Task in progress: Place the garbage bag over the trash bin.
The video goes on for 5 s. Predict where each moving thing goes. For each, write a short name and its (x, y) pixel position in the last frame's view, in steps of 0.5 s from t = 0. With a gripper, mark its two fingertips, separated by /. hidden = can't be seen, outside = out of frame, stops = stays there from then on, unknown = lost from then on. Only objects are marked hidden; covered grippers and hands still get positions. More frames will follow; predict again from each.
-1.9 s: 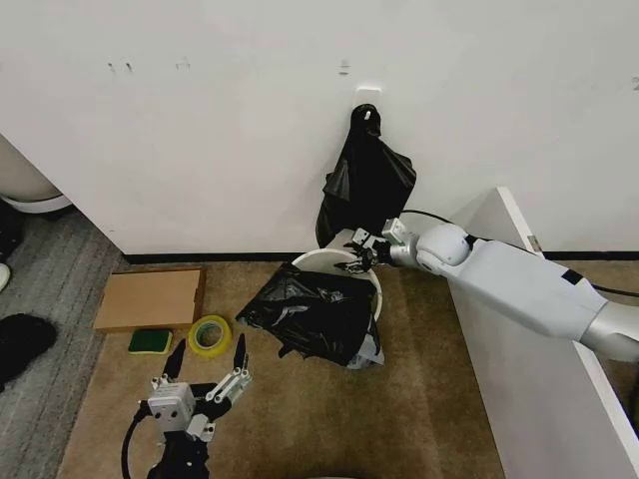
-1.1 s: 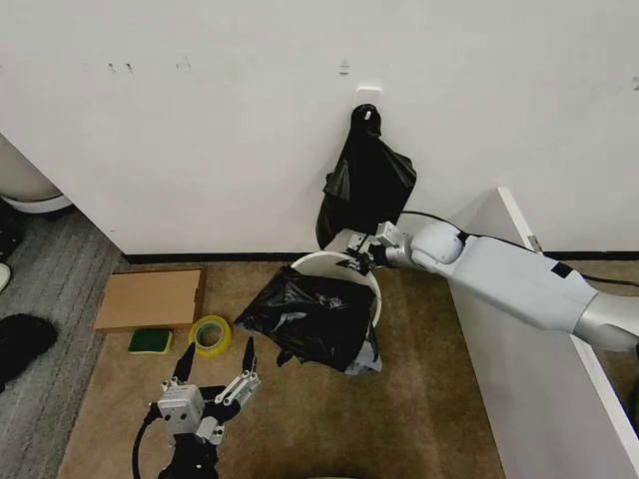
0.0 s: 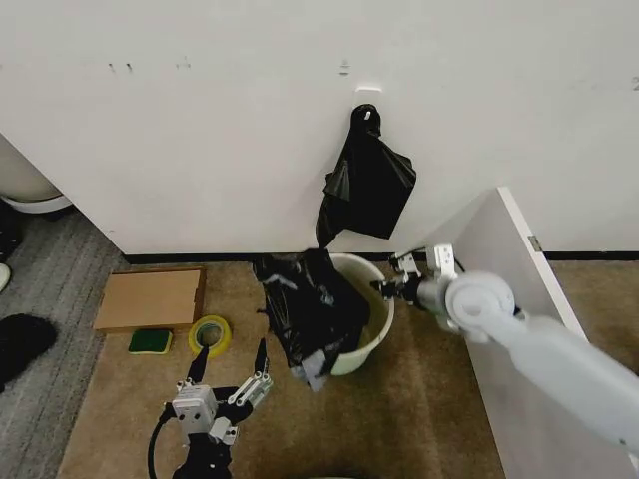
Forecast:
white trash bin: (339, 312) (326, 306) (319, 307) (317, 320) (318, 328) stops
black garbage bag: (313, 310) (301, 300) (297, 308) (295, 324) (298, 330) stops
robot's left gripper: (211, 347)/(263, 342) (210, 350)/(262, 344) (207, 349)/(259, 343) (207, 349)/(259, 343) (209, 350)/(261, 344) (209, 356)/(261, 350) (208, 379)/(260, 372) (192, 392)/(244, 385) (195, 388)/(247, 381) (198, 386)/(250, 380) (203, 382)/(255, 376)
robot's right gripper: (373, 284)/(372, 284) (356, 285)/(356, 285) (358, 291)/(358, 291) (355, 303)/(355, 303) (362, 311)/(350, 311) (394, 288)/(364, 292) (374, 284)/(342, 311) (335, 299)/(305, 334) (321, 313)/(295, 350) (317, 314)/(305, 330) (315, 317)/(315, 317)

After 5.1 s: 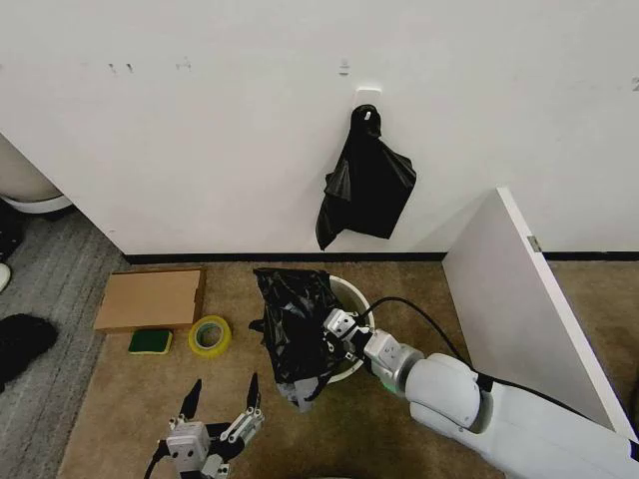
white trash bin: (319, 328) (319, 328) (319, 328) (319, 328) (319, 328) (319, 328) (319, 328) (319, 328) (319, 332) (319, 336) (311, 346)
black garbage bag: (301, 329) (298, 331) (294, 330) (291, 331) (287, 332) (287, 331) (287, 330) (287, 330) (289, 334) (291, 338) (285, 342)
robot's left gripper: (206, 381)/(257, 376) (222, 356)/(270, 351) (225, 361)/(272, 358) (230, 343)/(273, 344) (228, 342)/(268, 342) (238, 331)/(275, 326) (250, 340)/(287, 334) (263, 342)/(296, 332) (275, 340)/(295, 334) (285, 339)/(286, 339) (261, 343)/(261, 343)
robot's right gripper: (316, 316)/(316, 316) (303, 321)/(303, 321) (301, 315)/(301, 315) (291, 321)/(291, 321) (272, 326)/(271, 326) (275, 318)/(275, 319) (279, 316)/(279, 316) (279, 316)/(279, 316) (280, 316)/(280, 316) (280, 317)/(280, 317) (289, 303)/(289, 303)

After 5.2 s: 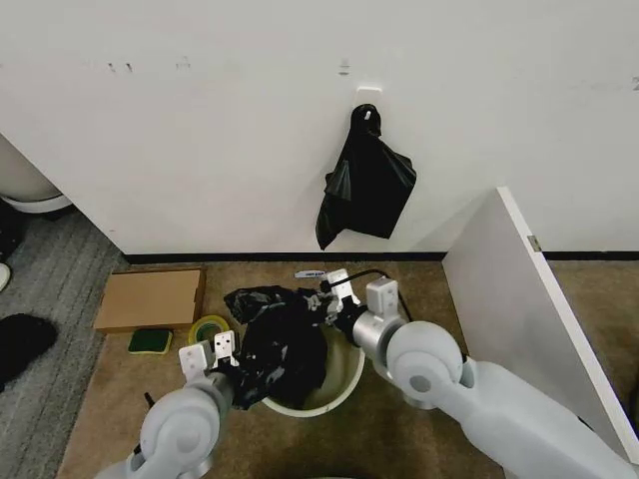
white trash bin: (307, 351) (295, 352) (285, 347) (278, 340) (273, 331) (273, 323) (279, 320) (285, 317) (289, 319) (287, 316) (282, 307)
black garbage bag: (281, 344) (284, 338) (284, 335) (284, 331) (279, 323) (277, 315) (283, 310) (290, 305) (296, 307) (292, 304) (287, 299)
robot's left gripper: (258, 351)/(258, 351) (242, 352)/(242, 352) (232, 349)/(233, 349) (225, 340)/(225, 340) (221, 336)/(221, 336) (218, 330)/(218, 329) (226, 327)/(226, 327) (234, 323)/(234, 323) (240, 323)/(240, 323) (240, 321)/(240, 321) (231, 316)/(232, 316)
robot's right gripper: (301, 292)/(300, 292) (334, 282)/(334, 282) (353, 282)/(353, 282) (365, 299)/(365, 299) (352, 281)/(343, 284) (344, 321)/(317, 321) (320, 336)/(287, 326) (303, 347)/(267, 341) (299, 343)/(267, 338) (289, 339)/(278, 337) (290, 345)/(290, 345)

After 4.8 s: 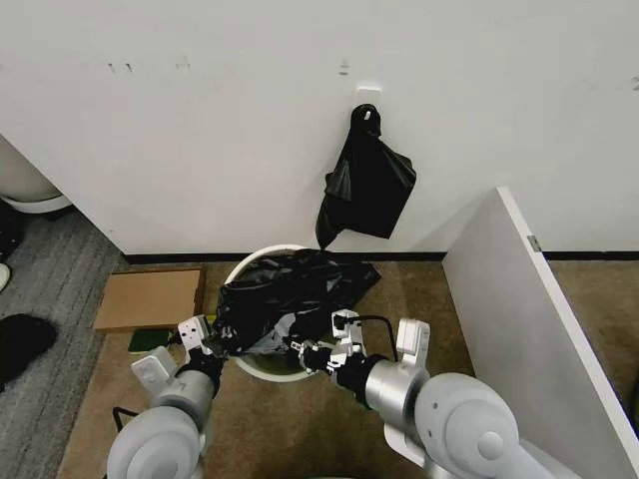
white trash bin: (286, 313) (277, 297) (272, 292) (280, 294) (280, 295) (268, 294) (253, 291) (247, 289) (258, 292) (275, 294) (284, 297)
black garbage bag: (291, 302) (282, 294) (272, 306) (266, 309) (262, 312) (254, 311) (242, 305) (239, 304) (249, 307) (266, 312) (277, 315)
robot's left gripper: (236, 319)/(236, 319) (228, 308)/(228, 308) (224, 304)/(224, 303) (222, 302)/(222, 302) (232, 314)/(232, 314) (229, 320)/(229, 320) (210, 310)/(210, 310) (200, 307)/(200, 307) (212, 308)/(213, 307) (229, 310)/(230, 309) (235, 311)/(235, 311)
robot's right gripper: (285, 342)/(285, 342) (296, 364)/(296, 364) (289, 400)/(289, 400) (293, 386)/(293, 386) (316, 369)/(316, 369) (326, 359)/(326, 359) (348, 354)/(329, 360) (365, 310)/(327, 339) (330, 296)/(295, 346) (321, 302)/(298, 334) (320, 307)/(315, 313)

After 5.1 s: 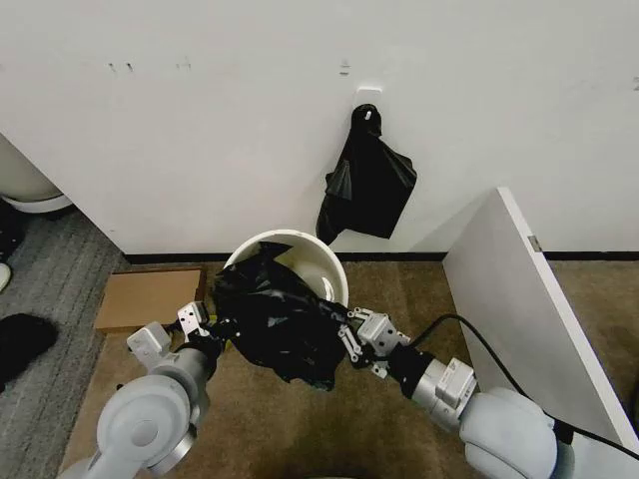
white trash bin: (286, 297) (287, 299) (295, 295) (293, 300) (292, 305) (288, 307) (274, 302) (269, 299) (275, 301) (291, 308) (294, 308)
black garbage bag: (281, 315) (293, 314) (302, 311) (302, 312) (302, 313) (300, 312) (292, 305) (287, 302) (291, 305) (308, 314) (310, 316)
robot's left gripper: (236, 312)/(237, 312) (244, 315)/(245, 315) (255, 316)/(256, 316) (255, 325)/(255, 325) (260, 327)/(260, 327) (247, 321)/(248, 321) (232, 319)/(232, 319) (227, 315)/(228, 315) (228, 316)/(229, 315) (247, 315)/(248, 315) (250, 318)/(250, 317)
robot's right gripper: (320, 308)/(319, 310) (343, 289)/(343, 289) (358, 278)/(358, 278) (365, 276)/(365, 276) (366, 285)/(366, 285) (383, 272)/(369, 279) (413, 254)/(377, 270) (386, 270)/(351, 296) (359, 272)/(321, 304) (337, 319)/(303, 353) (296, 312)/(260, 349)

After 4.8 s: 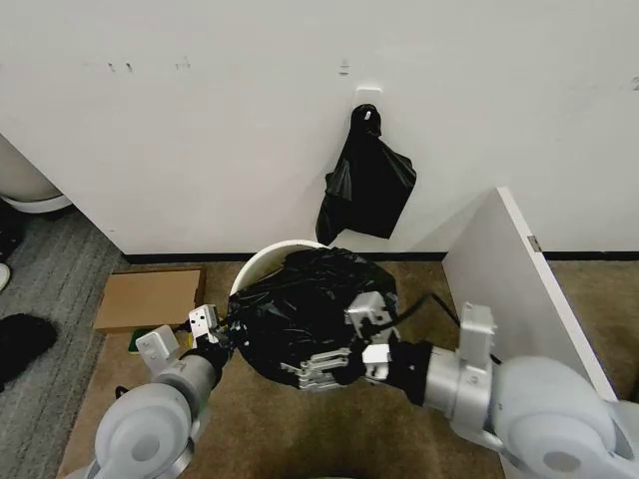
white trash bin: (294, 308) (294, 308) (294, 308) (294, 308) (298, 317) (303, 328) (311, 341) (313, 345) (309, 339) (305, 335) (301, 331)
black garbage bag: (310, 315) (310, 316) (310, 316) (310, 316) (308, 324) (307, 334) (309, 334) (307, 330) (308, 329) (305, 328) (300, 326)
robot's right gripper: (307, 314)/(271, 353) (300, 309)/(263, 345) (300, 313)/(272, 339) (289, 314)/(281, 321) (282, 309)/(282, 309) (257, 280)/(257, 280) (272, 245)/(271, 245) (296, 238)/(296, 238) (340, 223)/(324, 233) (369, 216)/(334, 238) (362, 249)/(324, 290)

